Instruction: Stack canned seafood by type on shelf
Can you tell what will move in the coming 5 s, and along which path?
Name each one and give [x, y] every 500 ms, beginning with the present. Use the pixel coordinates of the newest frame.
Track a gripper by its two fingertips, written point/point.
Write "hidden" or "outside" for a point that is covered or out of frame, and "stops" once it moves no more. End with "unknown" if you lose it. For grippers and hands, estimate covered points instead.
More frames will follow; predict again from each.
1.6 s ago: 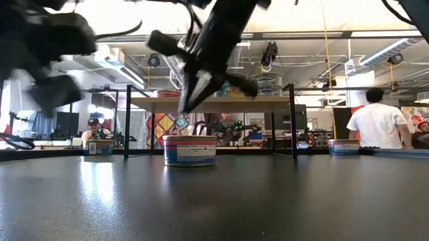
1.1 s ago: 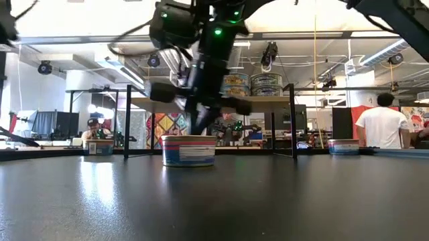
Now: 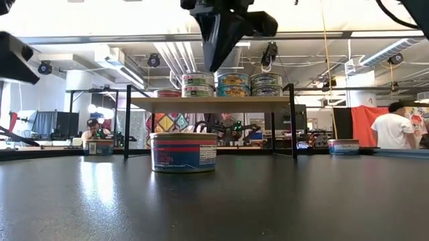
blue and pink salmon can: [183, 153] [183, 153] [183, 153] [183, 153] [183, 153] [183, 153] [183, 153] [185, 152] [188, 152] [202, 143] [178, 116]
left gripper: [0, 67]/[36, 83] [0, 48]/[51, 72] [0, 39]/[66, 68] [0, 67]/[80, 92] [0, 100]/[86, 117] [48, 128]/[111, 138] [97, 155]/[135, 158] [137, 155]/[160, 154] [177, 155]/[185, 150] [201, 144]/[180, 155] [176, 114]/[158, 127]
right gripper: [210, 72]/[214, 72] [228, 70]/[232, 70] [242, 69]/[247, 69] [244, 67]/[249, 66] [272, 91]/[278, 90] [267, 122]/[274, 122] [263, 153]/[269, 154] [239, 151]/[245, 151] [214, 149]/[221, 149] [234, 112]/[240, 112] [209, 44]/[213, 46]

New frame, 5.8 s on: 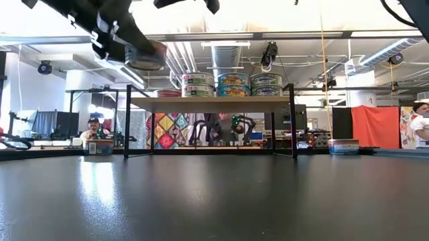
blue and pink salmon can: [146, 56] [146, 68] [152, 78] [146, 72] [151, 74] [161, 85] [161, 88] [159, 89] [158, 89] stops
left gripper: [155, 52]/[134, 61] [157, 68]/[136, 72] [164, 78]/[141, 83] [156, 68]/[135, 76] [156, 71]/[138, 80] [164, 85]/[147, 90] [163, 89]/[147, 92] [160, 89]/[144, 92] [158, 90]/[142, 92] stops
right gripper: [155, 5]/[158, 8] [160, 25]/[164, 28] [165, 47]/[168, 49] [161, 47]/[164, 50] [160, 42]/[162, 45] [160, 60]/[162, 62] [159, 67]/[162, 69] [159, 70]/[162, 72] [159, 73]/[163, 75] [159, 81]/[164, 81] [158, 87]/[163, 85]

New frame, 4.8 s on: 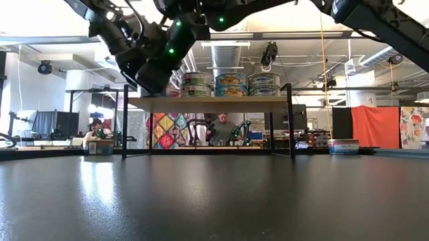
left gripper: [155, 91]/[139, 92] [155, 91]/[140, 92] [153, 93]/[139, 92] [148, 93]/[141, 90] [140, 76]/[136, 74] [133, 53]/[129, 58] [127, 59]/[125, 66] [121, 83]/[121, 86] [114, 108]/[117, 107] [104, 133]/[110, 131] [95, 141]/[104, 139]
right gripper: [158, 89]/[164, 86] [158, 85]/[163, 83] [154, 81]/[159, 80] [154, 80]/[160, 79] [151, 79]/[157, 78] [151, 54]/[157, 53] [175, 29]/[180, 29] [212, 17]/[216, 18] [249, 4]/[252, 6] [260, 5]/[263, 7] [256, 4]/[259, 6]

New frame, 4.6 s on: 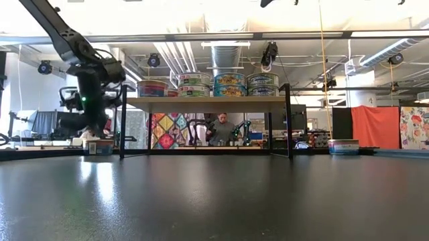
blue and pink salmon can: [99, 147] [97, 147] [88, 149] [82, 150] [77, 153] [79, 154] [132, 154] [208, 152] [235, 152] stops
left gripper: [101, 139]/[107, 136] [94, 141]/[103, 139] [80, 140]/[87, 139] [71, 139]/[76, 139] [69, 127]/[74, 126] [56, 137]/[59, 135] [109, 162]/[107, 157] [227, 137]/[223, 133] [245, 101]/[248, 98] [196, 120]/[199, 118] [199, 152]/[203, 149]
right gripper: [261, 5]/[263, 8] [255, 3]/[257, 6] outside outside outside outside outside outside [376, 13]/[382, 14] [341, 15]/[349, 18] [320, 45]/[328, 48]

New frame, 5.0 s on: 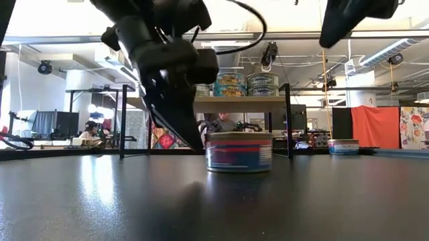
blue and pink salmon can: [239, 152] [250, 152] [256, 152] [249, 152] [239, 150] [238, 144] [246, 139] [227, 115] [159, 50] [158, 58] [157, 66]
left gripper: [199, 152]/[203, 149] [192, 155]/[196, 151] [180, 151]/[197, 151] [182, 153]/[207, 154] [205, 165]/[220, 155] [218, 156]/[230, 143] [234, 150]/[238, 137] [220, 124]/[225, 114] [154, 52]/[149, 54] [153, 60]/[151, 60] [152, 69]/[152, 66]
right gripper: [320, 45]/[328, 48] [316, 64]/[322, 67] [309, 102]/[316, 105] [291, 150]/[299, 154] [271, 163]/[278, 167] [270, 165]/[276, 169] [279, 163]/[285, 167] [275, 118]/[281, 121] [210, 16]/[223, 18] [213, 20]/[223, 22] [216, 24]/[223, 26]

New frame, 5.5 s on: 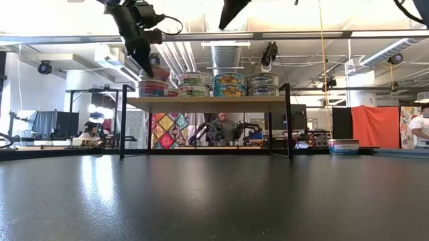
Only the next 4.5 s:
blue and pink salmon can: [156, 75] [162, 71] [164, 80] stops
left gripper: [151, 78]/[154, 72] [159, 73]/[156, 70] [162, 82]/[159, 79] [164, 84]/[160, 81] [166, 84]/[160, 82] [162, 83]/[156, 80] [150, 79]/[147, 75] [139, 75]/[138, 69] [136, 75]/[137, 69] [147, 82]/[149, 77]
right gripper: [219, 28]/[223, 30] [182, 20]/[192, 25] [166, 46]/[171, 49] [164, 59]/[168, 62] [165, 67]/[169, 70] [175, 64]/[178, 67] [199, 44]/[202, 47] [223, 25]/[226, 27] [239, 14]/[241, 16] [241, 19]/[243, 21]

